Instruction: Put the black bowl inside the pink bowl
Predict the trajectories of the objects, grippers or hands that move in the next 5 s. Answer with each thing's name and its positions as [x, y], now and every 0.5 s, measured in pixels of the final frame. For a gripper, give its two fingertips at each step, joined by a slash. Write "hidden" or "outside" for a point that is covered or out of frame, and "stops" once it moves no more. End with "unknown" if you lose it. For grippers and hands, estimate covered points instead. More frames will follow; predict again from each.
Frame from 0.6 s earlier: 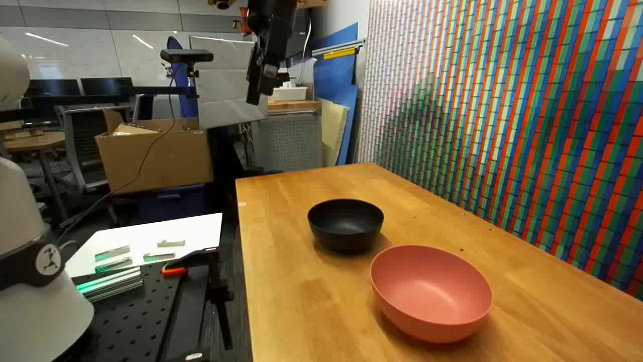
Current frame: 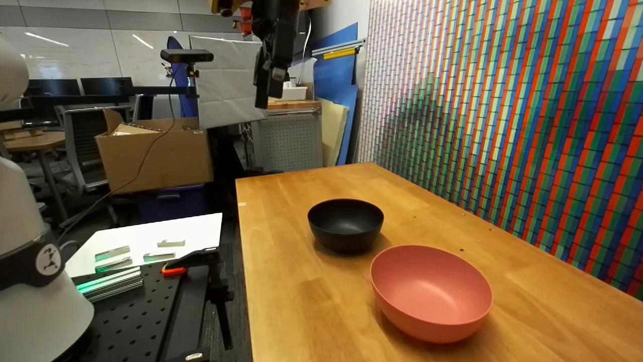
black bowl: [346, 225] [346, 225] [346, 225] [346, 225] [346, 225] [350, 212] [354, 200] [367, 180] [400, 173] [418, 199] [427, 218]
gripper: [275, 97]/[262, 108] [321, 114]/[307, 126] [318, 158]/[305, 164] [324, 195]/[310, 196] [327, 211]/[314, 212] [332, 212]/[327, 212] [333, 209]/[332, 209] [350, 178]/[349, 178] [384, 170]/[383, 171] [400, 196]/[399, 196] [405, 210]/[404, 210]

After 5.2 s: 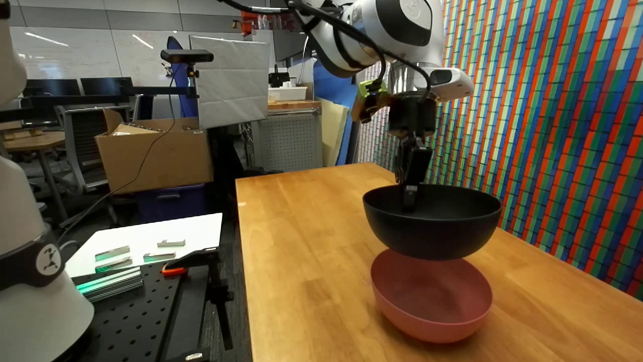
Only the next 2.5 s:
black bowl: [432, 220] [429, 255] [430, 279] stops
gripper: [410, 210]/[409, 210] [415, 215]/[411, 214] [422, 211]/[408, 207] [425, 179]/[406, 176] [408, 98]/[385, 102] [399, 66]/[376, 74]

